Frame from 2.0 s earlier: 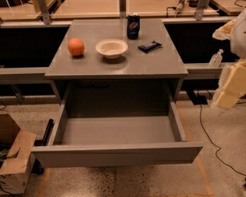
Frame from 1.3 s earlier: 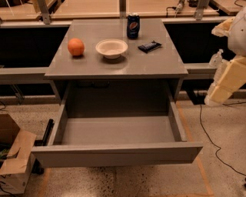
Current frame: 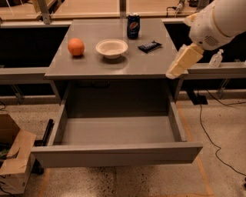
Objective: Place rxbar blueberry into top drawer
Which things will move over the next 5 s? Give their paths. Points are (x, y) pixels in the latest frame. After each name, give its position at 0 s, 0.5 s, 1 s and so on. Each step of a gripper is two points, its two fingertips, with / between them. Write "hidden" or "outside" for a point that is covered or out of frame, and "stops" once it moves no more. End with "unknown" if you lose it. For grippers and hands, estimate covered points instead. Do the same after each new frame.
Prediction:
dark blue rxbar snack bar: (150, 47) (150, 47) (150, 47) (150, 47) (150, 47) (150, 47) (150, 47) (150, 47) (150, 47) (147, 48) (144, 49)
robot gripper: (169, 76)/(184, 21) (158, 65)/(173, 16) (156, 65)/(171, 16) (147, 62)/(161, 18) (145, 58)/(159, 17) (144, 55)/(158, 17) (143, 55)/(156, 21) (141, 56)/(150, 28) (135, 56)/(144, 34) (132, 55)/(137, 44) (132, 52)/(134, 48)

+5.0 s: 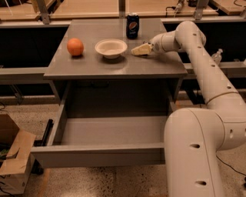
dark blue rxbar snack bar: (144, 49) (143, 48) (145, 47) (154, 43) (162, 39) (164, 40) (166, 50) (165, 64) (160, 86) (159, 91) (156, 102)
robot gripper: (132, 52)/(134, 48) (134, 51)/(135, 48) (136, 50)/(136, 47) (144, 46)/(144, 44) (152, 42)/(151, 39) (154, 44)/(153, 41) (155, 53)/(155, 50) (154, 67)/(153, 64) (150, 89)/(149, 85) (148, 94)/(147, 91) (146, 105)/(146, 102)

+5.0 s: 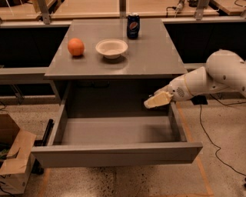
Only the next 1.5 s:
dark blue rxbar snack bar: (156, 102) (150, 118) (146, 127) (144, 131)
robot gripper: (146, 105)/(146, 102) (141, 122)/(141, 119) (137, 132)/(139, 124) (135, 135)/(138, 124)

